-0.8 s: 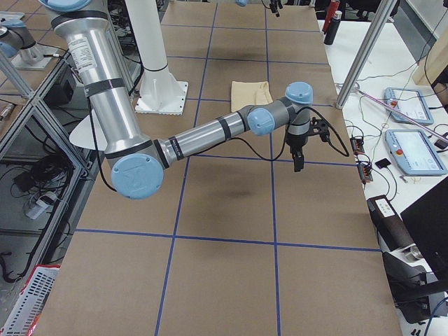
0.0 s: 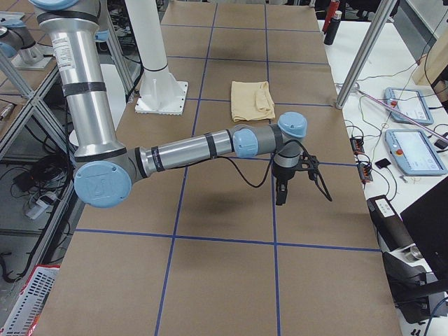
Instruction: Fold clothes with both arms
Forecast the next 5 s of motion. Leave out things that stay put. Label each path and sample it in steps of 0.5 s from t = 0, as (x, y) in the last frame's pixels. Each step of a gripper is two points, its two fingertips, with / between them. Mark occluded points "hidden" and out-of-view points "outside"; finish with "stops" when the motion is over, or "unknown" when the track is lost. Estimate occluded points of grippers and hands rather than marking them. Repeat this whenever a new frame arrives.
robot's left gripper: outside/(268, 3) outside outside stops
robot's right gripper: (278, 185)/(278, 204) (269, 190)/(268, 212) (247, 207)/(245, 231) (229, 208)/(225, 233) (230, 207)/(226, 231) (230, 207)/(226, 231) (229, 209)/(225, 233) stops

